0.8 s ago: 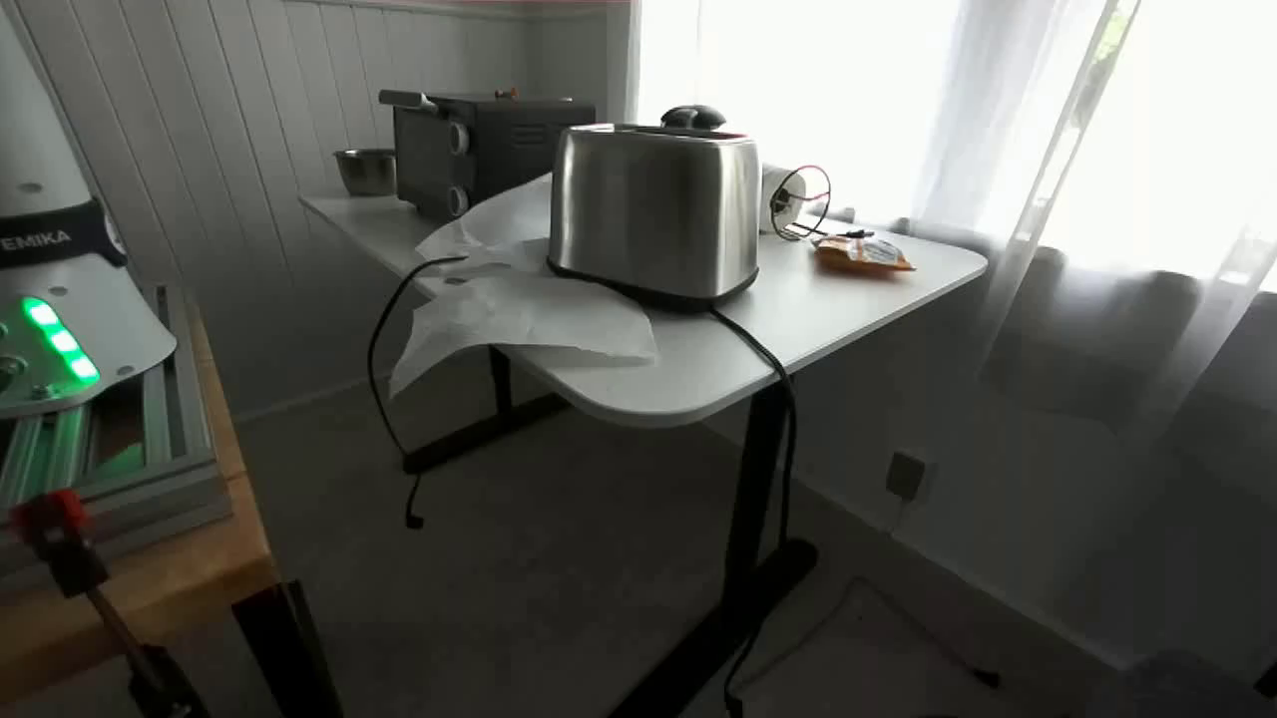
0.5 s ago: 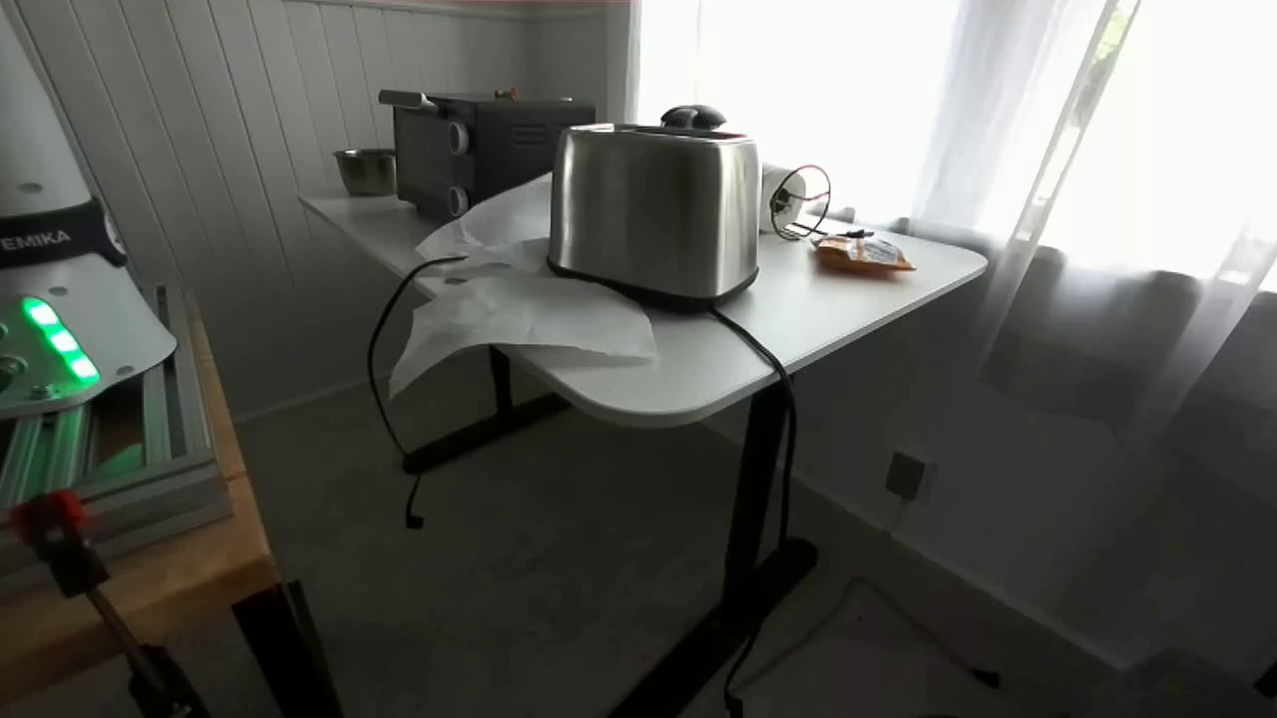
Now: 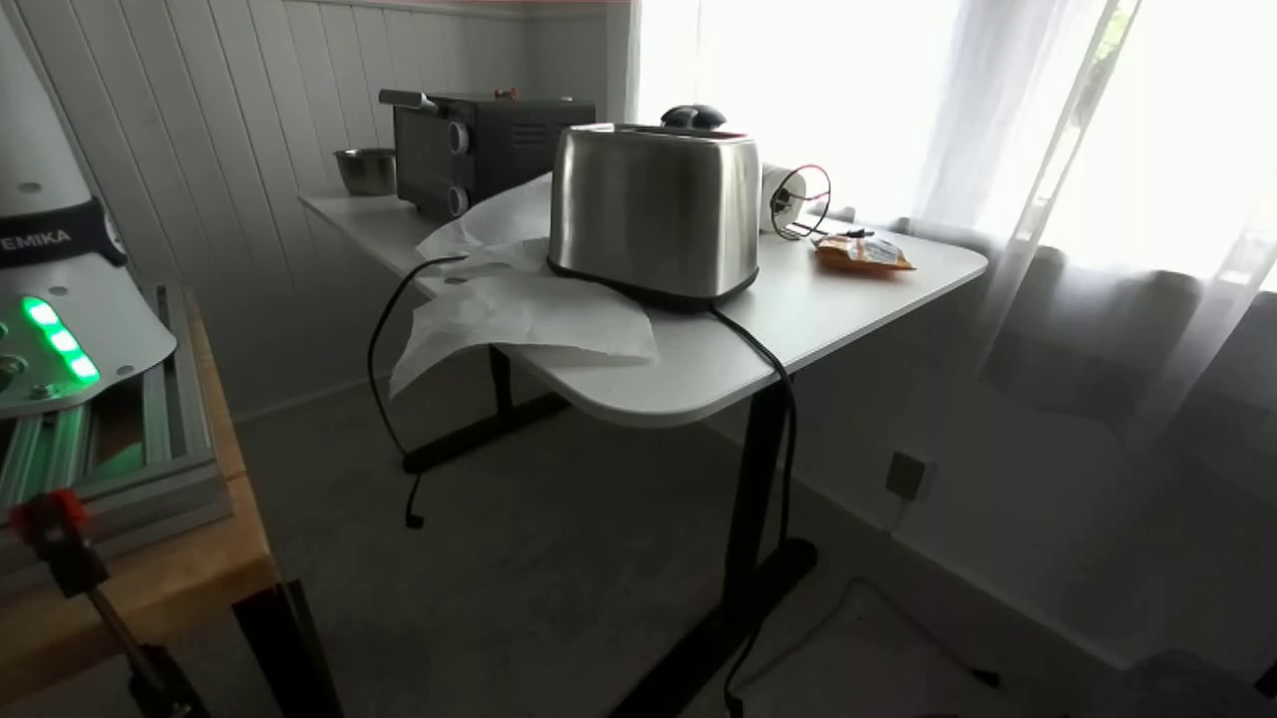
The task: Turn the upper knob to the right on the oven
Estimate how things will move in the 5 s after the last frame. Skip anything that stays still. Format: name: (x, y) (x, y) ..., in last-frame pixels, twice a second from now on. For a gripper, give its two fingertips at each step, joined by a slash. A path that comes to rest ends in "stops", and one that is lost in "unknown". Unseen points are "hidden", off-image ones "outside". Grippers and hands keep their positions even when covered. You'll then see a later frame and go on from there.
gripper: outside (517, 56)/(472, 63) (516, 81)/(473, 86) (489, 87)/(452, 97) (459, 102)/(427, 110) (453, 121)/(423, 127) (465, 136)/(432, 141) (473, 139)/(439, 142) (473, 140)/(439, 142) (467, 145)/(439, 146) (463, 150)/(447, 151)

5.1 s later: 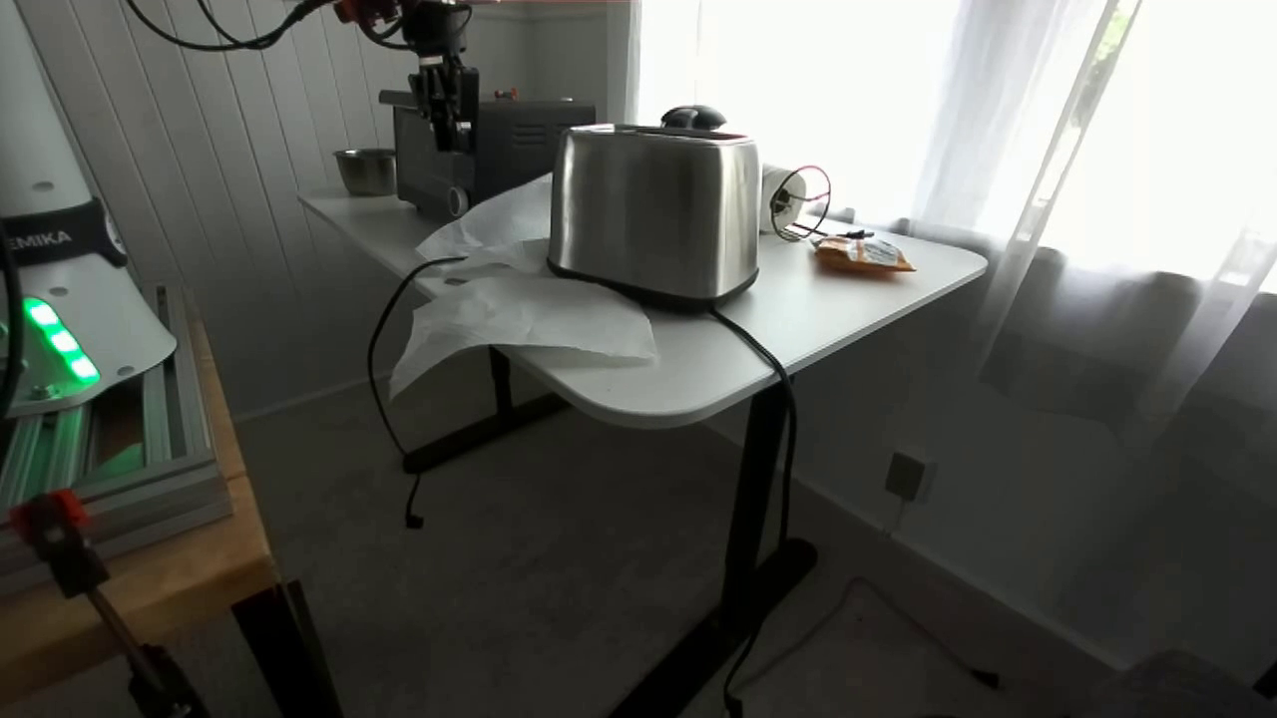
gripper: (463, 150)/(447, 150) (463, 154)/(447, 149) (461, 158)/(446, 145) (459, 160)/(444, 142) (457, 161)/(443, 139) (454, 161)/(443, 137) (455, 167)/(443, 135) (463, 180)/(440, 130) (458, 176)/(429, 130) (451, 143)/(418, 109) (457, 114)/(419, 97)

